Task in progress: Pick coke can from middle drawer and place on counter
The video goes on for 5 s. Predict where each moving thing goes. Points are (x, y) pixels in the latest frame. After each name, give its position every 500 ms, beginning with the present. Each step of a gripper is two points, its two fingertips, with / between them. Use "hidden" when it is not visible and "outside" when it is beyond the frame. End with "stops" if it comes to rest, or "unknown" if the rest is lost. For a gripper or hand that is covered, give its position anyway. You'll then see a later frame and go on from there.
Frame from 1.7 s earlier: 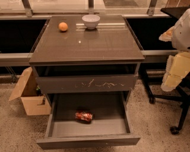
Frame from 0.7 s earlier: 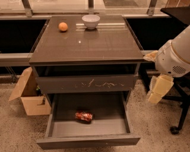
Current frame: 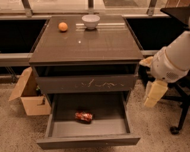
black office chair: (178, 94) (178, 94) (178, 94) (178, 94) (178, 94) (178, 94) (178, 94) (181, 98) hidden hidden hidden
robot gripper: (147, 106)/(140, 63) (139, 113)/(133, 72) (130, 117)/(126, 79) (124, 119)/(121, 82) (121, 119)/(118, 84) (116, 121)/(114, 90) (108, 123)/(109, 95) (103, 124)/(105, 97) (101, 124)/(105, 98) (98, 124)/(104, 98) (94, 123)/(102, 99)

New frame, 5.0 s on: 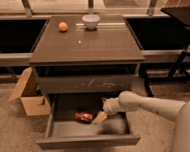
red coke can: (84, 116) (84, 116) (84, 116) (84, 116) (84, 115) (84, 113) (84, 113) (84, 112) stops
robot gripper: (94, 123)/(102, 99) (91, 123)/(99, 99) (88, 123)/(95, 100) (85, 124)/(92, 101) (84, 122)/(90, 104) (84, 119)/(87, 107) (84, 118)/(87, 108) (84, 117)/(87, 108) stops

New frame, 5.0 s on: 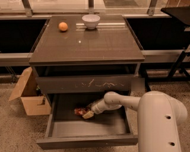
red coke can: (83, 112) (82, 111) (81, 113) (81, 114) (82, 113) (82, 112) (81, 109) (81, 106) (81, 104) (80, 100) (79, 97)
robot gripper: (83, 117)/(86, 107) (82, 116)/(86, 106) (82, 118)/(85, 107) (82, 119)/(85, 108) (82, 119)/(85, 108) (82, 118)/(85, 107) (82, 116)/(84, 103) (82, 114)/(84, 100) (82, 112)/(84, 98) (81, 108)/(83, 93) (80, 105)/(82, 89)

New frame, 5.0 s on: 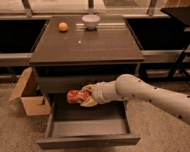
red coke can: (79, 97) (83, 83) (85, 72) (87, 63) (88, 54) (92, 44) (96, 40) (98, 38) (98, 34) (100, 28) (102, 24)
robot gripper: (80, 105)/(82, 89) (85, 91)/(86, 75) (87, 81)/(88, 64) (88, 72)/(89, 55) (89, 63)/(91, 46) (94, 53)/(95, 37) (97, 49)/(100, 34) (98, 47)/(102, 33) (97, 43)/(102, 29) (98, 36)/(104, 24) (100, 32)/(106, 21)

